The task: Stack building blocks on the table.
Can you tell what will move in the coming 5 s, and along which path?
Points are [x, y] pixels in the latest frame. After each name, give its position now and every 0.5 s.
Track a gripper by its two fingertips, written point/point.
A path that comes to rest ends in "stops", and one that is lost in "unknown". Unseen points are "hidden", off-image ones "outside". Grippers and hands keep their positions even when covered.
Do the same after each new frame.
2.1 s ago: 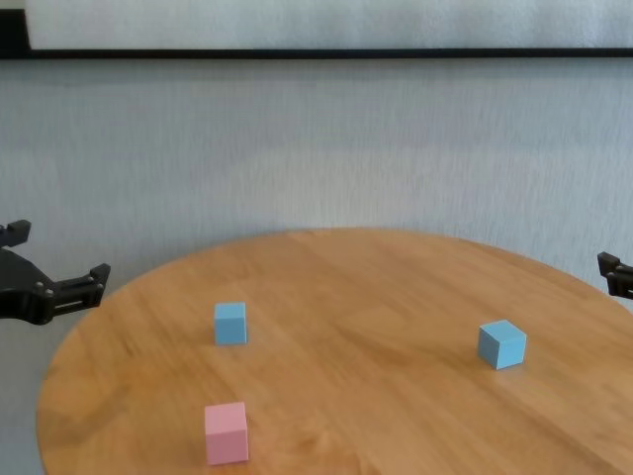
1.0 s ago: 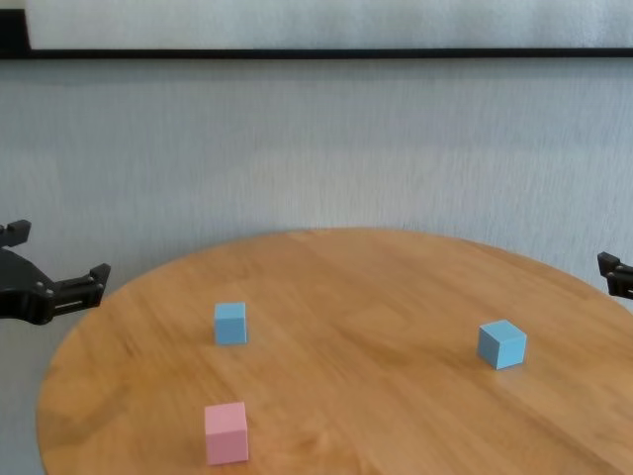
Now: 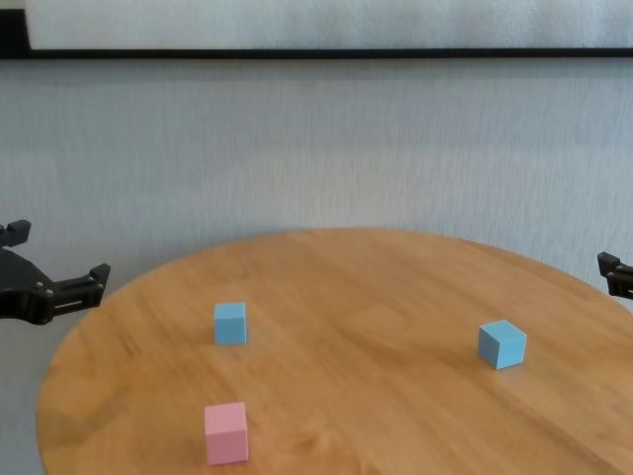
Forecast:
robot's left gripper: [20, 218]/[94, 259] [25, 213]/[99, 254] [63, 187]/[136, 233] [118, 196]/[187, 248] [156, 251]/[216, 307] [176, 309]/[228, 369] [191, 343]/[238, 408] [208, 359]/[252, 424] [219, 369]/[262, 432] [217, 384]/[260, 446] [217, 395]/[259, 457]

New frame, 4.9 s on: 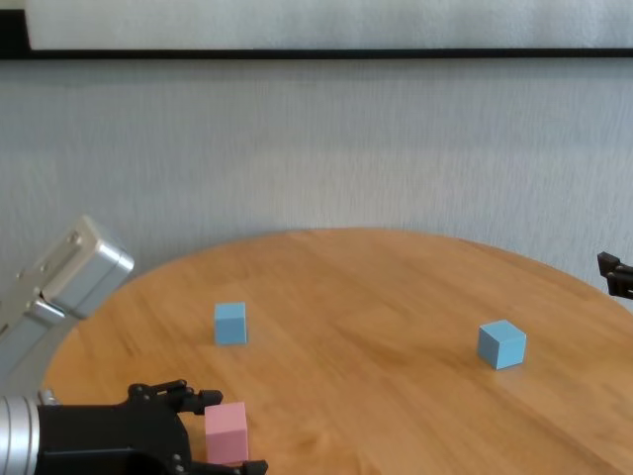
pink cube: [226, 433] [226, 433] [233, 437] [239, 418] [268, 366] [316, 350] [345, 355] [344, 336] [352, 356] [356, 367] [355, 372]
robot's left gripper: [217, 393]/[259, 456] [220, 400]/[260, 458] [226, 406]/[256, 450] [231, 395]/[252, 423] [255, 344]/[275, 366] [310, 328]/[330, 349] [327, 332]/[347, 352] [332, 320]/[351, 339] [341, 332]/[359, 351] [344, 345]/[363, 365] [344, 348]/[363, 368]

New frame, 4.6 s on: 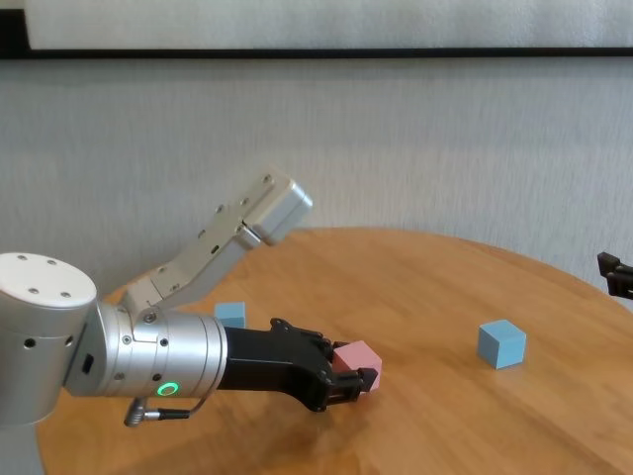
robot's left gripper: [344, 347]/[363, 366] [343, 346]/[364, 367] [329, 315]/[362, 346] [256, 236]/[306, 275] [171, 195]/[230, 237] [166, 197]/[225, 240] [172, 197]/[231, 239] stops
robot's right gripper: [598, 260]/outside [598, 260]/outside [598, 260]/outside [597, 259]/outside [597, 257]/outside [578, 276]/outside [548, 304]/[616, 273] [531, 308]/[601, 283] [511, 310]/[581, 291] [485, 315]/[554, 298] [461, 324]/[529, 308]

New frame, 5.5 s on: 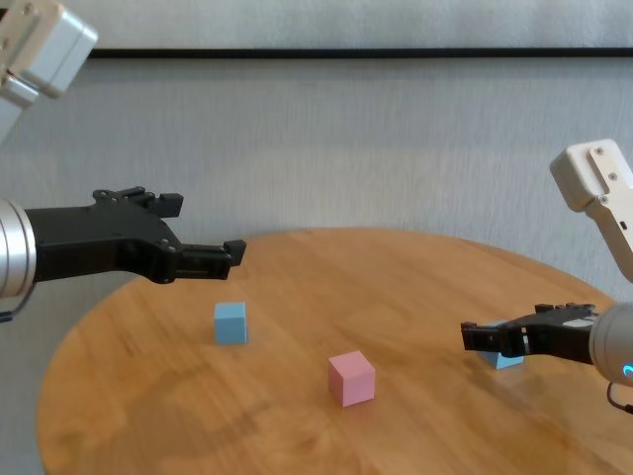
light blue cube: [501, 344] [501, 344] [501, 344] [503, 343] [506, 341] [510, 338] [487, 331] [459, 324] [430, 316] [414, 320] [402, 327]
robot's right gripper: [457, 326]/[525, 311] [457, 330]/[524, 314] [457, 333]/[524, 317] [462, 336]/[526, 321] [476, 336]/[522, 324] [483, 326]/[512, 319] [464, 295]/[489, 288] [430, 287]/[457, 279] [405, 304]/[432, 295] [392, 311]/[419, 302] [382, 320]/[408, 311]

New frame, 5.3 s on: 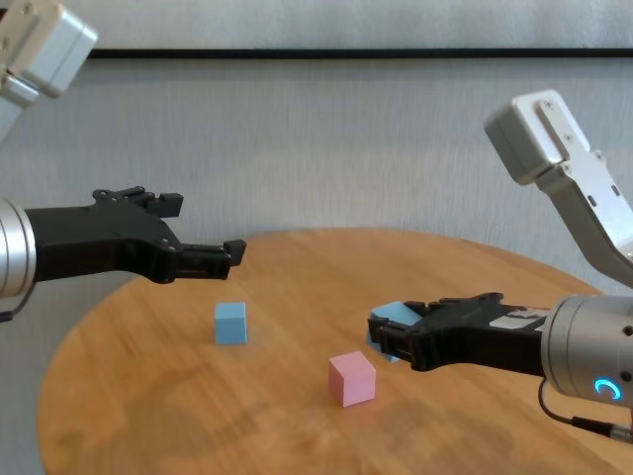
light blue cube: [395, 332] [395, 337] [385, 343] [371, 348] [367, 348] [366, 346] [365, 348] [363, 352] [361, 351] [362, 348] [358, 347]
robot's right gripper: [373, 323]/[398, 313] [367, 329]/[391, 318] [361, 338]/[385, 327] [347, 342]/[371, 330] [341, 343]/[365, 330] [339, 342]/[363, 329] [339, 343]/[363, 331] [338, 347]/[361, 335] [336, 347]/[360, 335] [337, 343]/[361, 331] [334, 339]/[358, 328]

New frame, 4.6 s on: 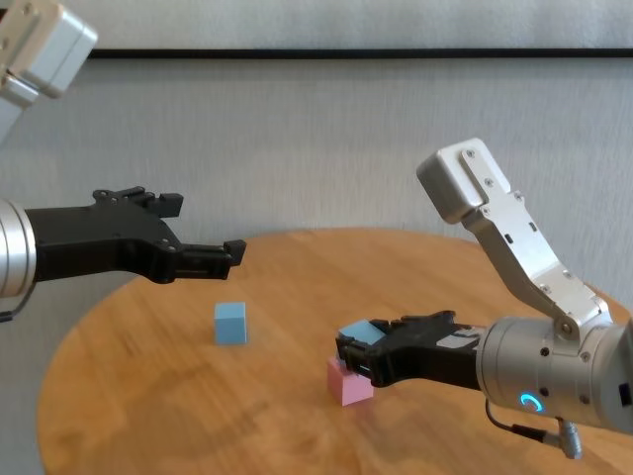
robot's left gripper: [176, 197]/[234, 239] [176, 197]/[234, 239] [176, 197]/[234, 239] [176, 197]/[234, 239] [176, 197]/[234, 239] [176, 197]/[234, 239] [176, 197]/[234, 239] [175, 203]/[233, 244] [172, 229]/[229, 267] [177, 255]/[233, 285] [190, 267]/[244, 293]
robot's right gripper: [336, 342]/[361, 330] [333, 340]/[357, 329] [330, 343]/[354, 331] [326, 341]/[354, 329] [315, 333]/[362, 314] [326, 293]/[390, 274] [409, 237]/[471, 225] [480, 218]/[540, 206] [484, 220]/[544, 208] [480, 222]/[540, 209] [479, 222]/[538, 209]

